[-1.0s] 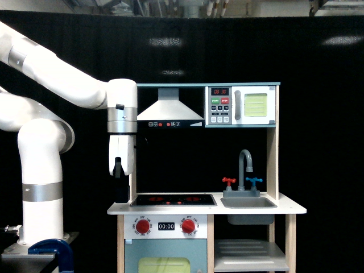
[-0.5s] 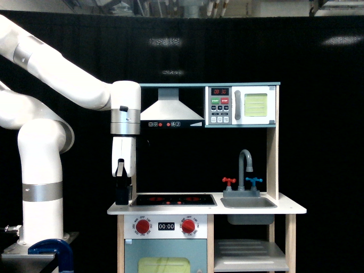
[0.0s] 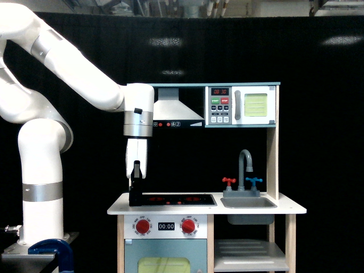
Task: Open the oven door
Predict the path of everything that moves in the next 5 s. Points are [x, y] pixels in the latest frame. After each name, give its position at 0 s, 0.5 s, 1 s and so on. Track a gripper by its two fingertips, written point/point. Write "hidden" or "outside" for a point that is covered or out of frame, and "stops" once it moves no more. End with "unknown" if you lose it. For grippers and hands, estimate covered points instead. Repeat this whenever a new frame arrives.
gripper: [135, 196]/[136, 202] [155, 190]/[169, 195] [179, 175]/[204, 183] [208, 164]/[238, 169] [218, 158]/[248, 161] [218, 153]/[248, 156] [220, 143]/[249, 146] [226, 125]/[254, 127] [227, 112]/[254, 114] [227, 107]/[253, 109] [228, 106]/[254, 107]

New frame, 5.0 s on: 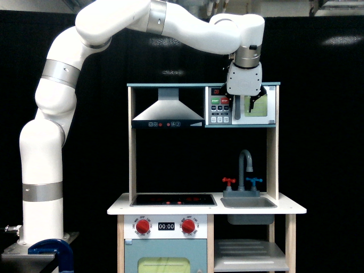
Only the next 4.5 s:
white microwave door with green window: [254, 105] [255, 105] [253, 105] [255, 105] [258, 105] [262, 105] stops
gripper: [228, 106]/[254, 107] [237, 108]/[242, 108] [237, 109]/[237, 109] [242, 109]/[242, 109] [251, 110]/[251, 110] [260, 110]/[260, 110] [263, 110]/[263, 110] [252, 107]/[275, 109] [241, 111]/[271, 113] [223, 119]/[254, 121]

